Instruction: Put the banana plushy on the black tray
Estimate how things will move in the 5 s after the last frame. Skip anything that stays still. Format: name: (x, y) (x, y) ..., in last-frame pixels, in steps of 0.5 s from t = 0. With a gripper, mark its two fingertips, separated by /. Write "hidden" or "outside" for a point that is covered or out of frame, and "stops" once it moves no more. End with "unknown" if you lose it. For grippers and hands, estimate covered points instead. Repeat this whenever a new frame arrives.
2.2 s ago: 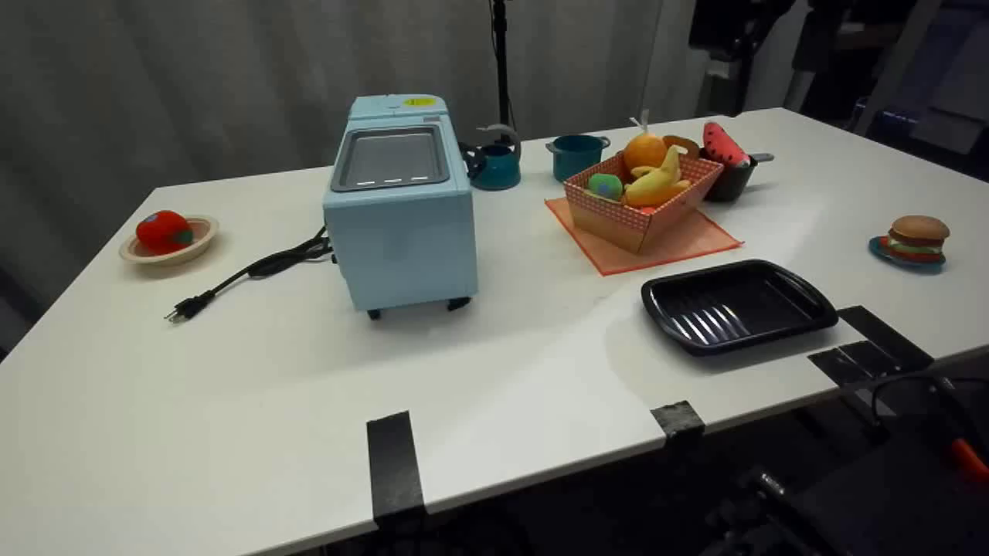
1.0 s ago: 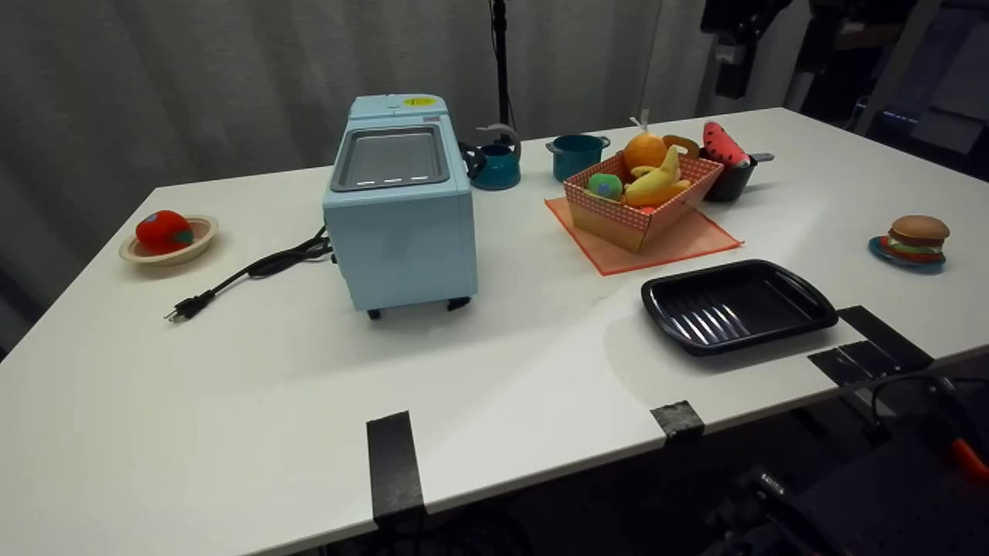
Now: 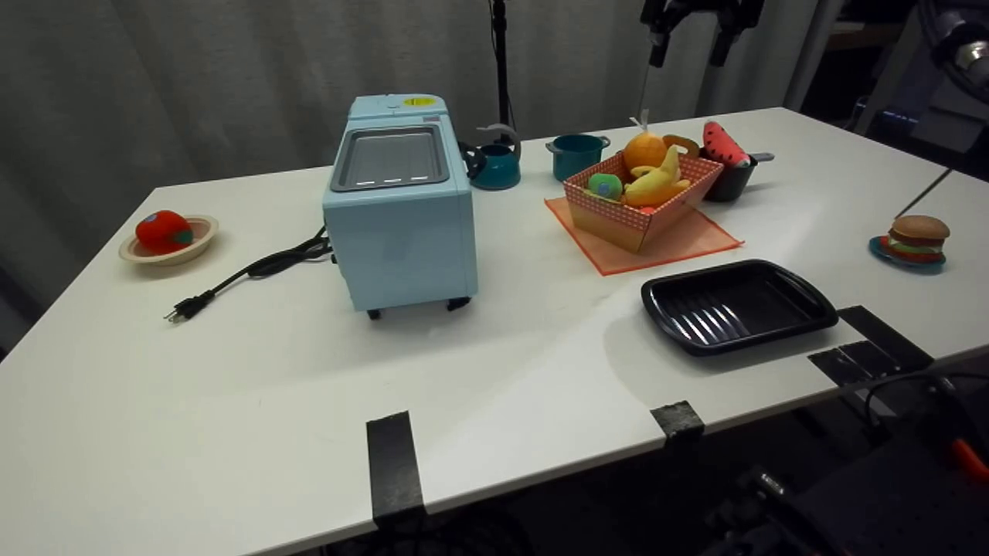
gripper: (716, 65)/(660, 67) (681, 71)/(631, 72) (666, 77)/(619, 78) (659, 94)/(612, 94) (659, 92)/(611, 90) (659, 92)/(611, 91) (687, 47)/(636, 46) (701, 56)/(649, 54) (690, 97)/(641, 96) (677, 128)/(631, 128) (672, 134)/(627, 134)

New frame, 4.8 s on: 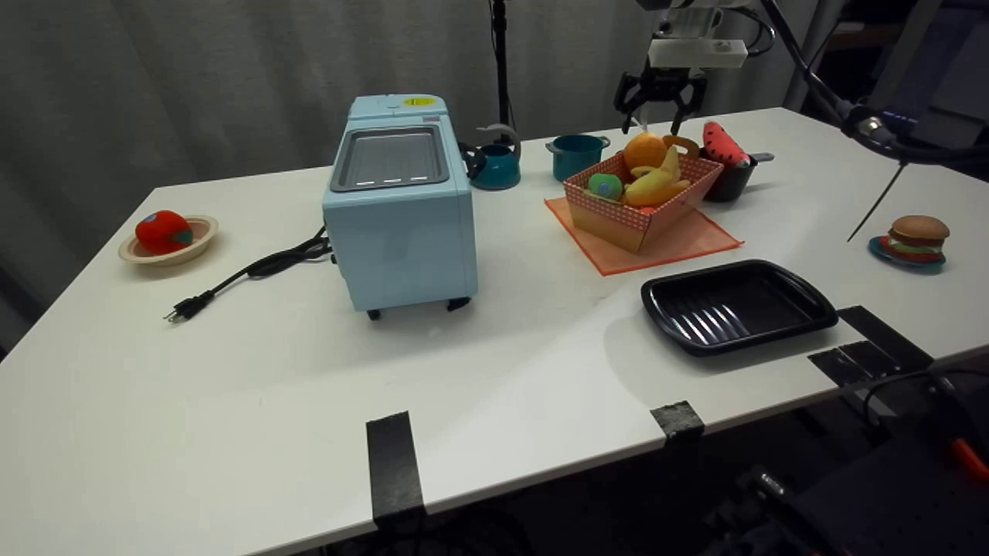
gripper: (672, 134)/(627, 133) (672, 130)/(628, 132) (672, 127)/(627, 131) (672, 127)/(627, 131) (687, 94)/(641, 98) (710, 72)/(662, 75) (718, 70)/(670, 77) (730, 67)/(681, 77) (733, 72)/(683, 82) (716, 80)/(667, 88) (698, 127)/(650, 132)

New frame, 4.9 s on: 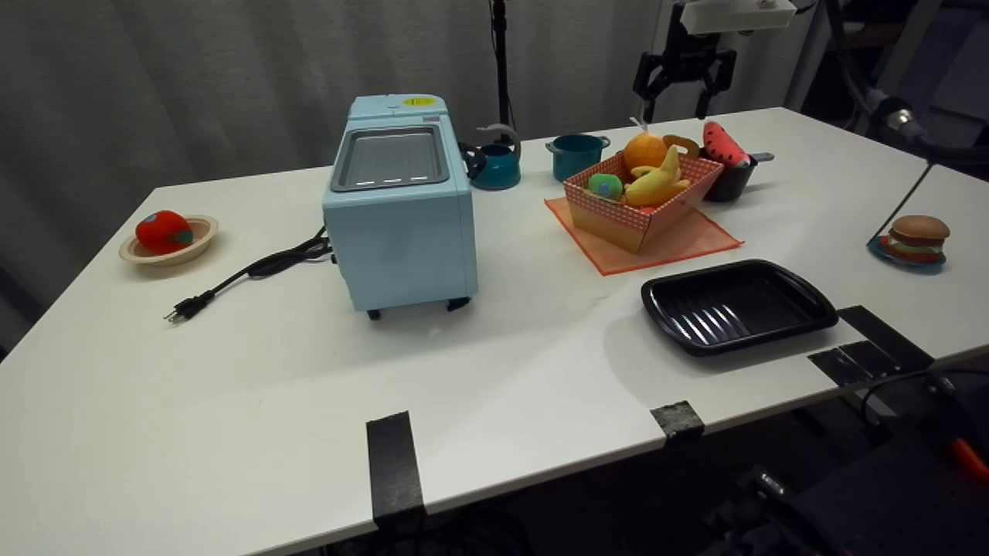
yellow banana plushy: (655, 182) (655, 182) (661, 175) (667, 168) (674, 161) (709, 173) (741, 193) (753, 223) (751, 248) (752, 272) (754, 280)
gripper: (699, 119)/(650, 124) (689, 169)/(644, 174) (669, 193)/(635, 197) (658, 193)/(648, 194) (683, 172)/(679, 172) (716, 168)/(712, 168) (752, 208)/(747, 209) (762, 231)/(757, 231) (764, 240)/(746, 243) (784, 232)/(736, 237) (789, 215)/(734, 221)

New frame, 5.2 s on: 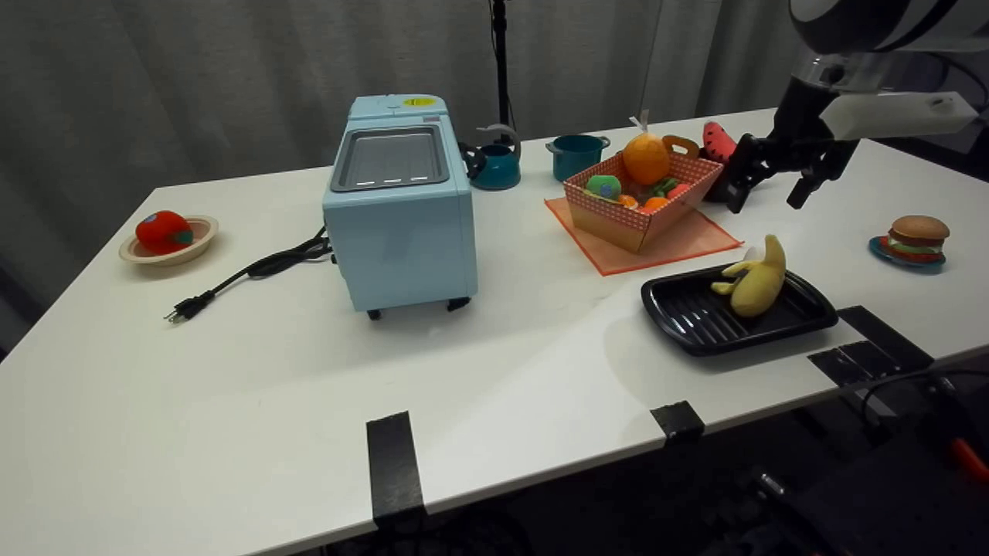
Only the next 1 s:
gripper: (791, 206)/(735, 211) (797, 182)/(741, 185) (805, 169)/(748, 171)

